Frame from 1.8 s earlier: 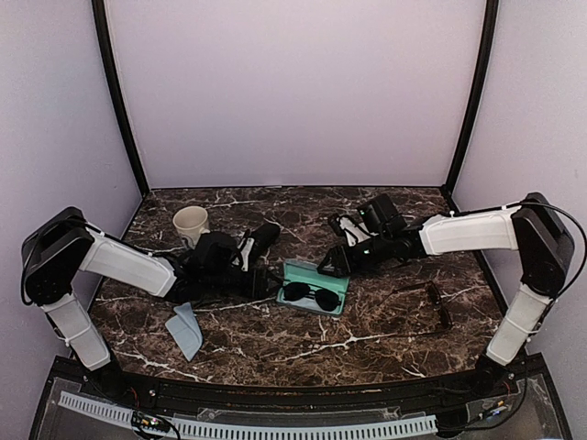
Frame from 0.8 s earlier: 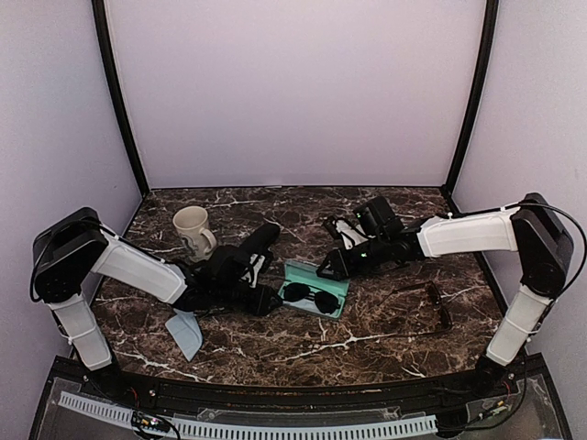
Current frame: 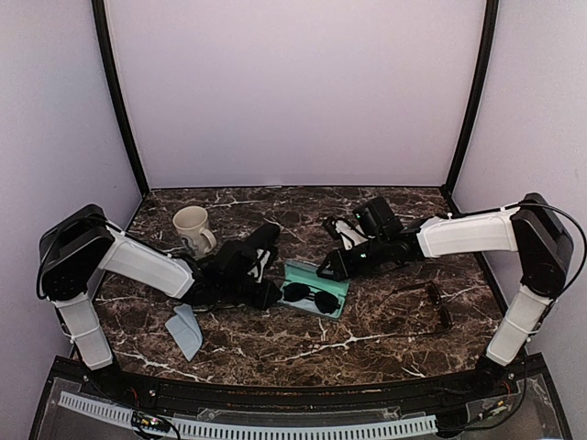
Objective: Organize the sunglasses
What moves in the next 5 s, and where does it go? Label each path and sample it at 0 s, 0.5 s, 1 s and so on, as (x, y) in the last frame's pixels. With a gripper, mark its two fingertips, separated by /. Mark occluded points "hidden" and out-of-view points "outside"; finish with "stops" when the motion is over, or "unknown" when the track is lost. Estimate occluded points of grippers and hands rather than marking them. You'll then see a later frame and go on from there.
grey-blue glasses case with mint lining: (314, 289) (314, 289) (314, 294) (313, 297) (311, 301) (309, 302) (308, 302) (307, 302) stops
black aviator sunglasses: (311, 297) (311, 297) (310, 302) (309, 304) (307, 306) (306, 306) (304, 306) (303, 306) (302, 306) hidden hidden
robot's right gripper: (318, 274)/(329, 271) (318, 275)/(329, 272) (314, 281)/(325, 277) (314, 285)/(323, 281) (312, 291)/(319, 286) (308, 295)/(314, 290) (307, 296)/(313, 292) (304, 298)/(310, 293) (300, 299)/(307, 294) (287, 308)/(298, 301) (282, 314)/(303, 301)

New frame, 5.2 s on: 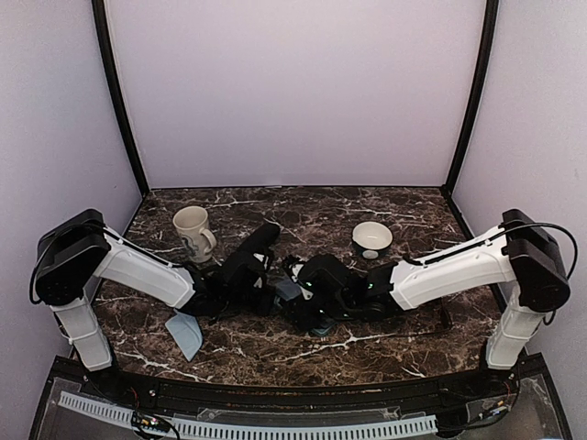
grey-blue glasses case with mint lining: (305, 306) (304, 306) (303, 306) (302, 306) (302, 306) (300, 306) (297, 307) (294, 309) (292, 311) stops
robot's left gripper: (272, 295)/(273, 296) (273, 296)/(273, 296) (273, 296)/(274, 296) (270, 296)/(274, 297) (263, 296)/(273, 299) (260, 297)/(271, 300) (252, 301)/(268, 304) (245, 305)/(264, 307) (240, 311)/(259, 312) (233, 314)/(252, 315) (238, 306)/(258, 309)
robot's right gripper: (282, 315)/(305, 301) (306, 320)/(332, 303) (314, 328)/(337, 312) (317, 325)/(335, 312) (316, 326)/(335, 312) (313, 325)/(334, 311) (312, 325)/(333, 311) (310, 325)/(331, 312) (307, 328)/(328, 315) (305, 331)/(326, 317) (304, 344)/(326, 323)

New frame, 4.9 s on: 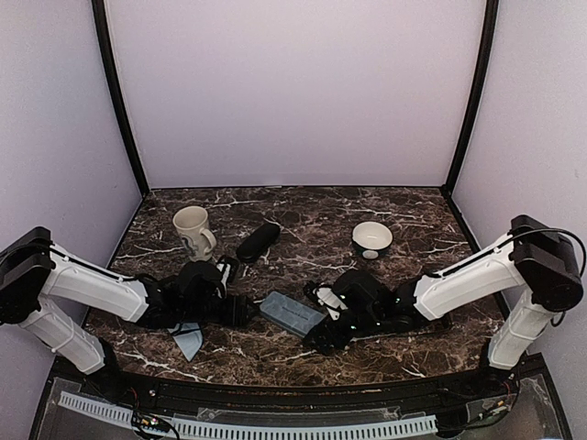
grey-blue glasses case with mint lining: (293, 315) (293, 315) (295, 310) (303, 286) (311, 271) (317, 264) stops
black glasses case with beige lining: (258, 242) (258, 242) (258, 242) (258, 242) (258, 242) (258, 242) (258, 243) (259, 263) (262, 307) (267, 314) (271, 316)
robot's left gripper: (238, 306)/(258, 309) (243, 305)/(262, 307) (246, 305)/(266, 307) (239, 285)/(260, 287) (228, 246)/(252, 249) (249, 232)/(271, 239) (248, 241)/(267, 248) (251, 270)/(270, 278) (251, 306)/(272, 316) (252, 315)/(277, 327) (260, 324)/(282, 335)
robot's right gripper: (304, 343)/(326, 323) (301, 341)/(323, 320) (304, 337)/(323, 320) (315, 309)/(334, 293) (327, 286)/(350, 265) (321, 282)/(345, 260) (321, 291)/(345, 269) (319, 290)/(345, 271) (318, 294)/(345, 287) (314, 296)/(342, 291) (306, 305)/(334, 301)

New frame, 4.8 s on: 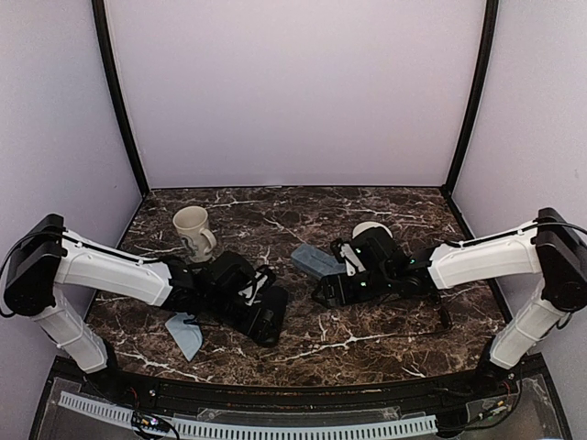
black glasses case with beige lining: (271, 316) (273, 317) (274, 317) (274, 318) (273, 318) (281, 314) (290, 309) (289, 293) (288, 278) (286, 269) (286, 272)
robot's left gripper: (256, 321)/(279, 332) (256, 325)/(278, 336) (221, 326)/(246, 338) (218, 325)/(244, 335) (222, 327)/(248, 338) (224, 327)/(250, 338) (235, 321)/(261, 329) (253, 292)/(267, 299) (266, 279)/(271, 289) (276, 268)/(277, 280) (282, 260)/(282, 270)
robot's right gripper: (312, 297)/(340, 293) (286, 323)/(314, 316) (259, 333)/(289, 315) (266, 338)/(293, 317) (265, 336)/(294, 315) (267, 332)/(289, 316) (285, 321)/(305, 309) (294, 297)/(309, 290) (290, 288)/(303, 280) (287, 281)/(299, 273) (287, 285)/(299, 277)

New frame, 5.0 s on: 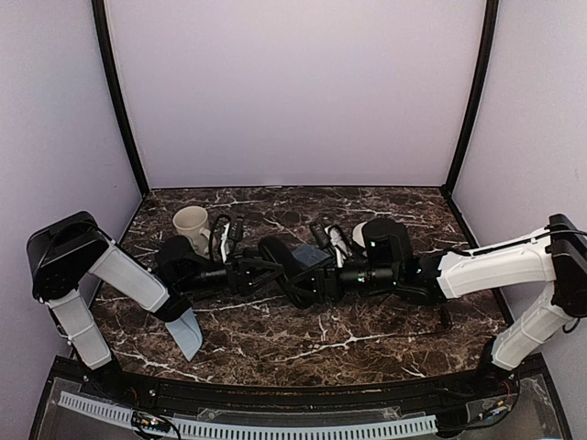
black glasses case with beige lining: (286, 272) (277, 278) (275, 276) (277, 271) (278, 267) stops
robot's left gripper: (282, 260)/(282, 270) (281, 254)/(277, 267) (273, 256)/(268, 272) (272, 253)/(268, 264) (274, 260)/(268, 269) stops
robot's right gripper: (287, 287)/(298, 279) (282, 296)/(291, 289) (282, 292)/(291, 288) (281, 280)/(289, 277) (283, 273)/(292, 270) (282, 272)/(290, 270) stops

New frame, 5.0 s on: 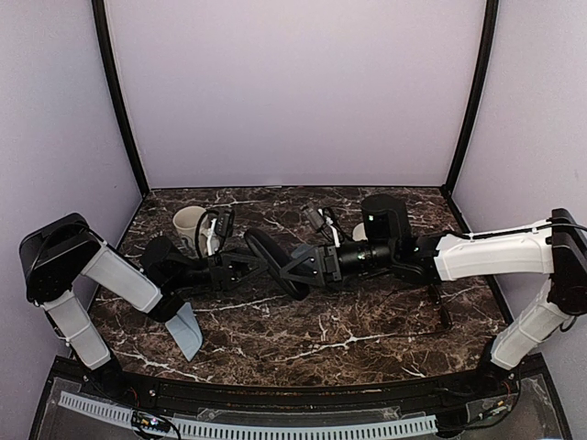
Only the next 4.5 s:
black glasses case with beige lining: (277, 264) (277, 265) (278, 266) (276, 265) (279, 266) (279, 266) (281, 266) (285, 272) stops
robot's left gripper: (274, 260)/(267, 265) (274, 261)/(268, 266) (274, 260)/(269, 267) (272, 261)/(265, 269) (272, 263)/(265, 271) (273, 265)/(266, 273) (269, 272)/(262, 280) (270, 273)/(266, 282) (272, 274)/(269, 282) (274, 277)/(271, 284)
robot's right gripper: (281, 275)/(287, 272) (279, 277)/(288, 274) (279, 277)/(287, 274) (281, 272)/(287, 271) (288, 271)/(291, 270) (291, 272)/(293, 271) (306, 254)/(316, 263) (313, 247)/(324, 256) (295, 268)/(310, 264) (296, 272)/(304, 268)

